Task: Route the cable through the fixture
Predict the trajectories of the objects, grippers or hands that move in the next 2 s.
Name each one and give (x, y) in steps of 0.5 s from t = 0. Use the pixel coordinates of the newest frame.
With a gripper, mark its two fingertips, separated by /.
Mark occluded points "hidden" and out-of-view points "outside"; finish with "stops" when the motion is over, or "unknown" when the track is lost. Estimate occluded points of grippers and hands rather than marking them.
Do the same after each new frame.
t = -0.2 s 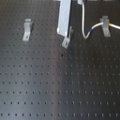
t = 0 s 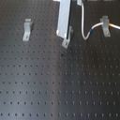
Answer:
white cable with colored bands: (90, 27) (85, 28) (83, 29) (83, 31) (83, 32)
robot gripper: outside (60, 5)/(61, 3) (50, 5)/(51, 3) (54, 13)/(55, 11) (55, 18)/(56, 16)

